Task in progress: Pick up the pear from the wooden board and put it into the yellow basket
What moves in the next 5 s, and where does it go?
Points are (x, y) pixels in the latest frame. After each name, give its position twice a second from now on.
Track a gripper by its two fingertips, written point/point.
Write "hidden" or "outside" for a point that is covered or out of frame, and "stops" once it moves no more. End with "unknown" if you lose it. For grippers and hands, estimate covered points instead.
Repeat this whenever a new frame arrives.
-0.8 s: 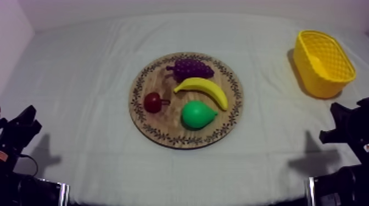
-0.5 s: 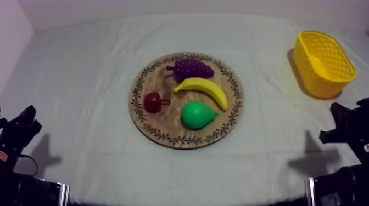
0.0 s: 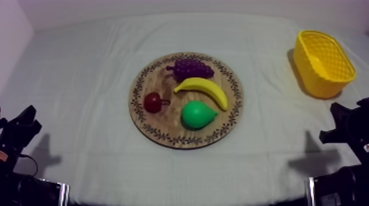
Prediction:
green toy pear: (198, 115) (198, 115) (198, 115) (198, 115) (198, 115) (198, 115) (198, 115) (198, 115) (197, 115) (199, 108) (219, 92)
robot's right gripper: (338, 105)/(338, 105) (335, 107)/(335, 107) (342, 81)/(342, 81) (333, 16)/(337, 17) (275, 16)/(279, 14) (252, 67)/(255, 58) (237, 102)/(239, 63) (209, 119)/(210, 81) (196, 122)/(198, 89) (199, 121)/(201, 94) (210, 89)/(214, 67)

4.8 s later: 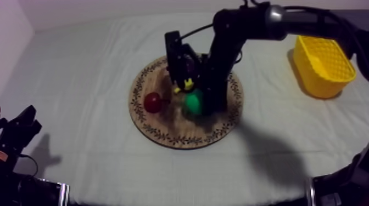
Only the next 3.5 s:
green toy pear: (200, 103) (248, 75) (295, 48) (321, 41) (313, 64) (315, 73) stops
robot's right gripper: (203, 111)/(205, 88) (237, 48)/(246, 29) (298, 25)/(314, 19) (319, 39)/(337, 39) (317, 43)/(343, 45) (329, 51)/(340, 51) (329, 91)/(329, 91) (335, 110)/(336, 110)

